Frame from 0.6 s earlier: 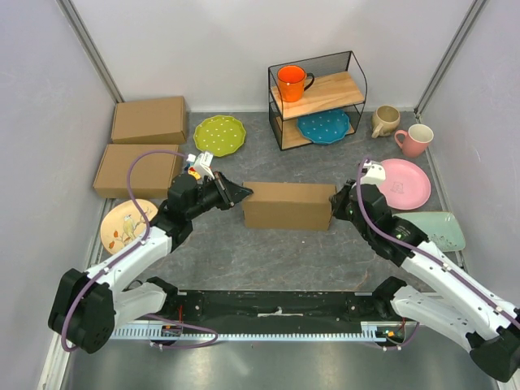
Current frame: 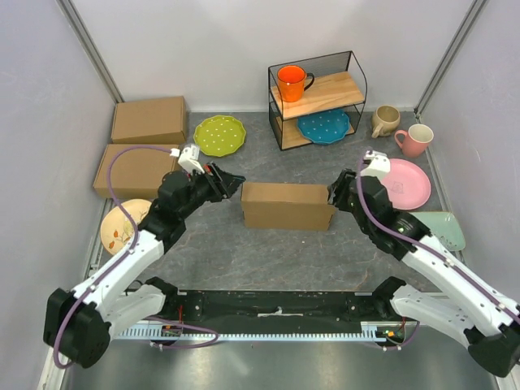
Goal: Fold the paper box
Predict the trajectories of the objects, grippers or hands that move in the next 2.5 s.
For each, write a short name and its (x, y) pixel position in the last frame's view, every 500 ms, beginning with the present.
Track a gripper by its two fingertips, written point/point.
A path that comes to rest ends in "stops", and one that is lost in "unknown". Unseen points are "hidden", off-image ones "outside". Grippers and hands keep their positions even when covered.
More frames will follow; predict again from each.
brown cardboard box: (288, 206) (289, 211) (290, 230) (290, 261) (290, 262) (292, 246)
robot's left gripper: (233, 179)/(244, 177) (242, 198)/(246, 198) (241, 220)/(243, 221) (221, 220)/(234, 221) (236, 249)/(248, 248) (247, 236)/(254, 234)
robot's right gripper: (330, 186)/(345, 189) (330, 197)/(337, 198) (330, 216)/(338, 218) (326, 226)/(343, 230) (316, 244)/(334, 248) (316, 230)/(331, 235)

